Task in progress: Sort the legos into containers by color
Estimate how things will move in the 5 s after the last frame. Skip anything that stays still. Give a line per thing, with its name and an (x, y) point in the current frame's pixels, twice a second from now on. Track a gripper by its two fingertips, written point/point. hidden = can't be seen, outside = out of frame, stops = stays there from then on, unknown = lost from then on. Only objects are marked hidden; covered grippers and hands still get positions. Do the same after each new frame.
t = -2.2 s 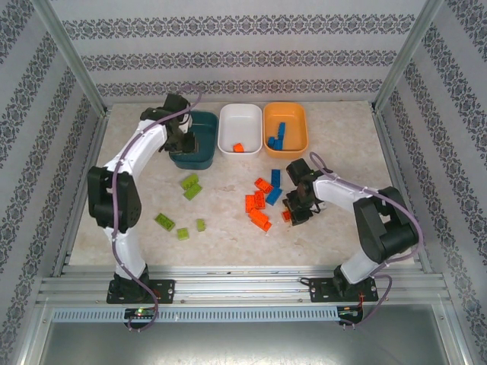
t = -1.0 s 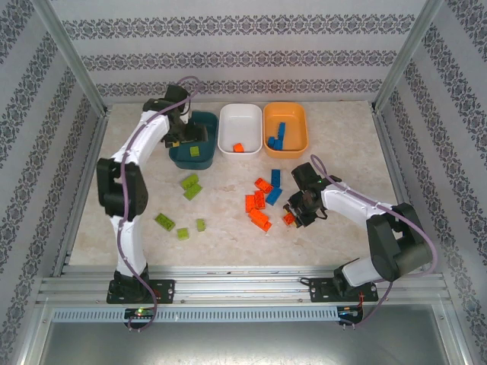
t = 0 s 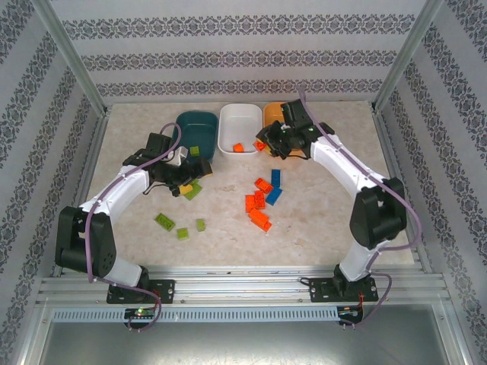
small orange lego brick: (259, 144) (244, 139) (232, 135) (231, 139) (230, 144) stops
blue lego brick: (275, 178) (275, 178) (275, 178) (275, 178) (275, 178) (275, 178) (275, 178) (275, 178) (275, 179) (275, 179) (288, 186)
robot's right gripper: (259, 140)/(264, 147) (235, 131)/(240, 137) (230, 131)/(236, 138) (228, 128)/(237, 139) (239, 135)/(251, 144) (268, 182)/(284, 185) (270, 184)/(285, 183) (273, 180)/(287, 180) (271, 180)/(283, 180) (272, 179)/(276, 180) (283, 187)/(287, 188)

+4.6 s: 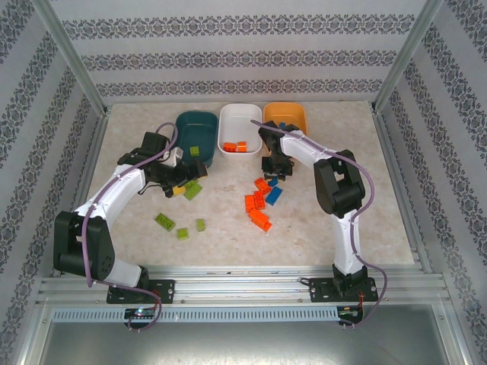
blue lego brick: (275, 179) (293, 188) (292, 153) (290, 144) (291, 146) stops
robot's left gripper: (186, 189)/(206, 176) (187, 189)/(206, 177) (193, 190)/(212, 178) (188, 194)/(208, 182) (185, 198)/(204, 186) stops
robot's right gripper: (272, 179)/(277, 180) (289, 188)/(294, 188) (294, 152)/(299, 154) (278, 145)/(282, 147) (275, 144)/(285, 149) (289, 163)/(301, 173) (284, 199)/(291, 212) (275, 195)/(280, 209) (271, 195)/(276, 209) (270, 196)/(276, 210) (272, 203)/(276, 211)

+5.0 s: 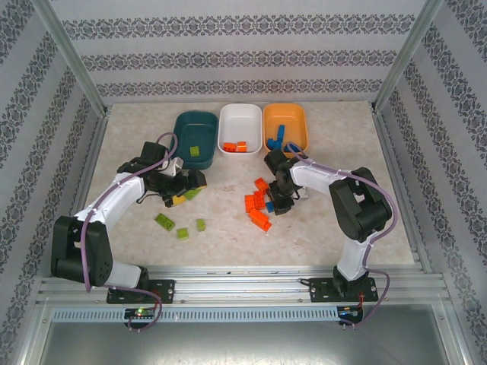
blue lego brick: (275, 205) (277, 205) (310, 193) (305, 157) (298, 137) (289, 142) (284, 144) stops
robot's left gripper: (186, 198)/(205, 186) (186, 198)/(205, 186) (186, 198)/(205, 186) (186, 198)/(205, 186) (185, 200)/(205, 187) (183, 203)/(203, 190) (182, 203)/(203, 191) (181, 203)/(201, 190) (181, 214)/(207, 206) (189, 224)/(208, 220) (193, 228)/(206, 226)
robot's right gripper: (272, 203)/(276, 211) (274, 203)/(277, 210) (308, 191)/(310, 198) (311, 147)/(314, 154) (290, 128)/(295, 133) (283, 137)/(289, 141) (280, 131)/(292, 139) (276, 114)/(301, 126) (273, 156)/(292, 168) (268, 177)/(281, 184) (269, 175)/(279, 182)

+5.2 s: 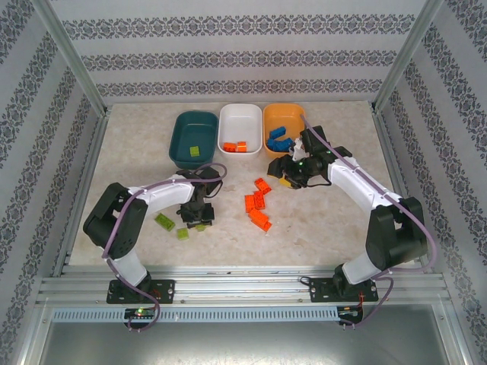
small green lego brick: (200, 225) (205, 213) (201, 185) (197, 157) (198, 143) (205, 148) stops
robot's left gripper: (197, 227)/(205, 226) (204, 214)/(209, 213) (209, 159)/(214, 157) (198, 143)/(202, 140) (191, 144)/(197, 141) (178, 155)/(193, 149) (176, 193)/(190, 195) (178, 186)/(191, 190) (183, 182)/(194, 186) (185, 185)/(190, 187) (189, 183)/(193, 183)
robot's right gripper: (268, 175)/(279, 181) (276, 170)/(288, 179) (285, 182)/(303, 197) (290, 190)/(304, 208) (273, 202)/(290, 215) (266, 198)/(285, 209) (258, 200)/(276, 209) (255, 202)/(273, 211) (253, 200)/(271, 209) stops

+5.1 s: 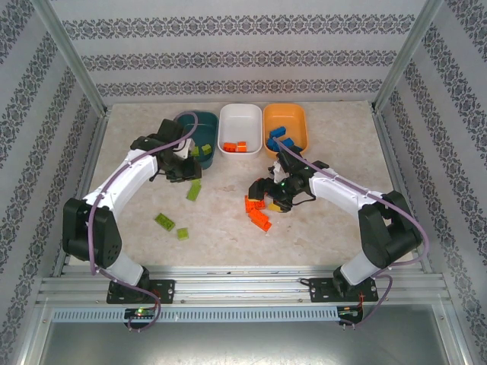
long green lego brick: (194, 179) (198, 152) (200, 132) (200, 139) stops
long green lego brick: (164, 222) (164, 222) (164, 222) (164, 222) (164, 222) (164, 222) (164, 222) (164, 222) (164, 224) (165, 204) (184, 168)
robot's left gripper: (194, 177)/(198, 176) (196, 140)/(199, 137) (198, 132)/(201, 129) (192, 137)/(201, 131) (169, 151)/(183, 141) (153, 224)/(172, 202) (159, 233)/(174, 211) (163, 232)/(174, 217) (164, 232)/(170, 223) (166, 218)/(171, 209) (169, 152)/(177, 146)
robot's right gripper: (250, 200)/(267, 208) (250, 200)/(267, 208) (254, 205)/(272, 212) (254, 204)/(272, 212) (249, 200)/(267, 208) (238, 201)/(256, 207) (239, 204)/(257, 210) (242, 206)/(260, 212) stops

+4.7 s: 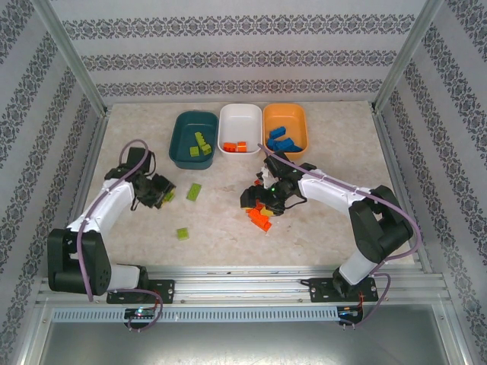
long green lego brick: (166, 194) (193, 155) (197, 149) stops
long orange lego brick: (262, 224) (262, 224) (262, 224) (262, 224) (262, 224) (260, 222) (258, 201) (255, 167) (253, 145) (253, 138) (253, 135)
long orange lego brick: (258, 217) (258, 217) (258, 217) (258, 217) (258, 217) (255, 225) (253, 230) stops
robot's left gripper: (166, 200)/(172, 192) (173, 136)/(182, 131) (182, 140)/(192, 138) (181, 171)/(196, 168) (181, 198)/(195, 192) (182, 197)/(196, 190) (182, 198)/(197, 191) (184, 198)/(198, 191) (184, 204)/(199, 197) (181, 202)/(198, 195) (189, 199)/(204, 191)
robot's right gripper: (243, 208)/(261, 213) (244, 208)/(262, 213) (248, 209)/(267, 214) (251, 209)/(267, 212) (249, 218)/(265, 211) (255, 223)/(265, 217) (261, 218)/(264, 216) (263, 191)/(265, 190) (248, 135)/(250, 136) (245, 126)/(253, 131) (256, 144)/(270, 148)

